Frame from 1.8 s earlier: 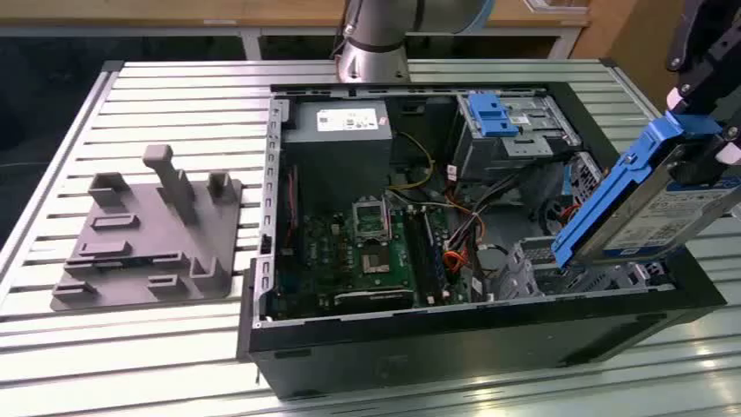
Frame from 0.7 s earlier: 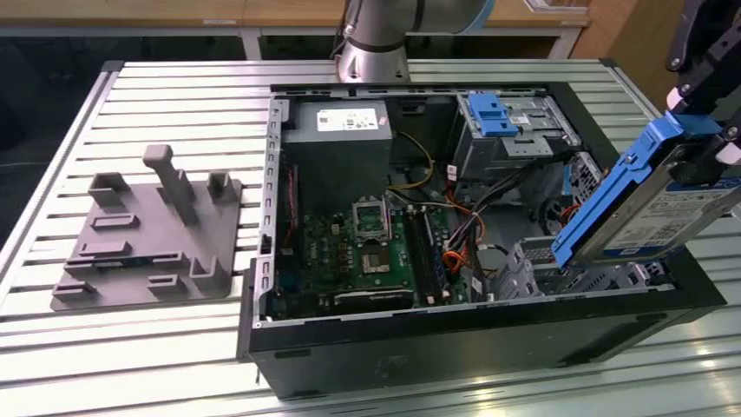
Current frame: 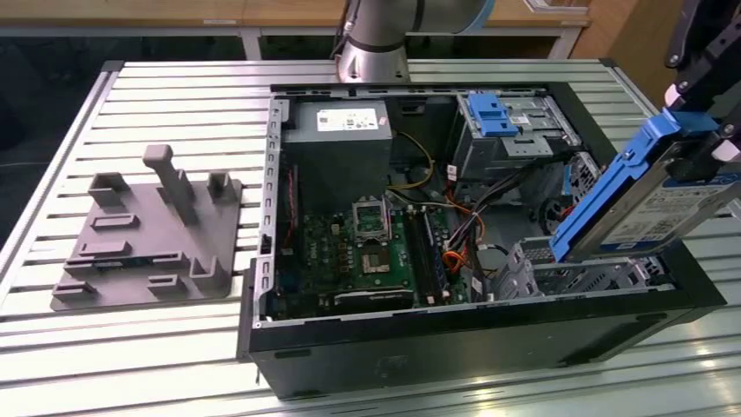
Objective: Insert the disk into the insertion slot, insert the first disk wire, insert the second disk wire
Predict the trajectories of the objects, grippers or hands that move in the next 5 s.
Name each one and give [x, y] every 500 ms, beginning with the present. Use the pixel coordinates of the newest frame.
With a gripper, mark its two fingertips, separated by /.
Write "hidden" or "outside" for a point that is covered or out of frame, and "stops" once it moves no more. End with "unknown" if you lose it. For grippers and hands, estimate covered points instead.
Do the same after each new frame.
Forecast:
hard disk in blue caddy: [660, 189] [654, 180] [650, 174] [649, 173] [647, 171] [645, 170] [643, 169] [642, 171] [641, 173] stops
gripper: [656, 142]/[679, 170] [651, 134]/[672, 163] [648, 129]/[668, 158] [647, 128]/[667, 157] [646, 127]/[666, 155] [642, 124]/[661, 153] [640, 125]/[659, 153] [639, 127]/[658, 154] [637, 129]/[655, 156] [634, 132]/[652, 159] [631, 135]/[649, 163]

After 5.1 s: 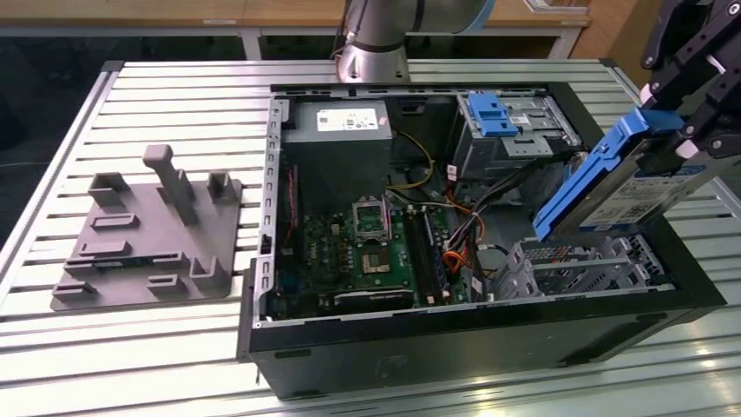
hard disk in blue caddy: [637, 178] [634, 181] [633, 183] [632, 185] [632, 186] [631, 187] [630, 189] [628, 190] [627, 192] stops
gripper: [631, 136]/[649, 164] [628, 139]/[646, 167] [627, 141]/[644, 169] [626, 143]/[643, 170] [625, 144]/[642, 172] [623, 146]/[641, 174] [622, 148]/[639, 176] [620, 151]/[637, 178] [619, 153]/[636, 180] stops

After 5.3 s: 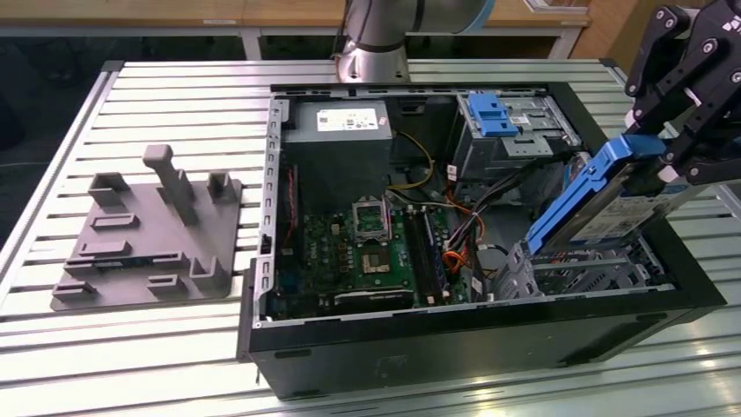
hard disk in blue caddy: [624, 197] [622, 199] [620, 201] [619, 202] [617, 204] [616, 206] [614, 209] [611, 212] [607, 217] [595, 228] [584, 239]
gripper: [617, 159]/[633, 186] [614, 161]/[631, 189] [613, 164]/[629, 191] [611, 166]/[627, 193] [611, 167]/[627, 194] [609, 169]/[625, 196] [607, 173]/[623, 200] [604, 177]/[620, 203] [601, 181]/[616, 208] [598, 187]/[613, 213] [594, 193]/[609, 220]

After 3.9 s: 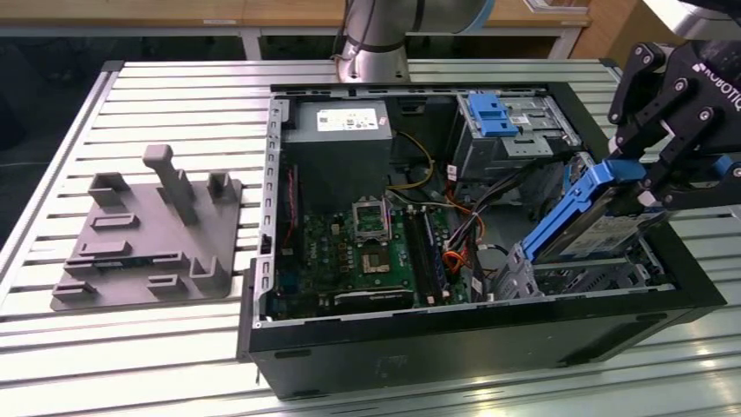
hard disk in blue caddy: [609, 214] [598, 226] [586, 237] [575, 248] [564, 260] [552, 277] stops
gripper: [602, 180]/[617, 207] [599, 185]/[613, 212] [595, 192]/[610, 218] [591, 199]/[605, 226] [588, 195]/[608, 234] [587, 192]/[610, 237] [586, 192]/[610, 238] [586, 192]/[610, 238] [587, 192]/[610, 237] [587, 193]/[613, 237] [593, 196]/[621, 239]

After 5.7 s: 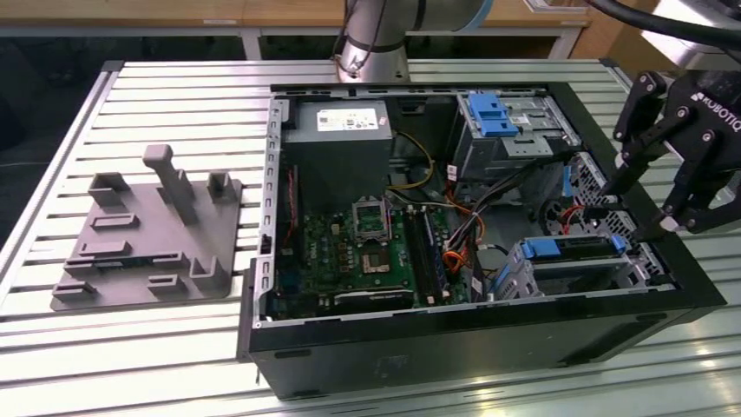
gripper: [613, 196]/[643, 237] [621, 205]/[654, 245] [615, 198]/[648, 234] [603, 183]/[633, 217] [605, 184]/[634, 216] [604, 189]/[632, 221] [600, 190]/[625, 222] [594, 189]/[617, 219] [592, 195]/[614, 224] [590, 201]/[608, 225] [587, 199]/[602, 218]

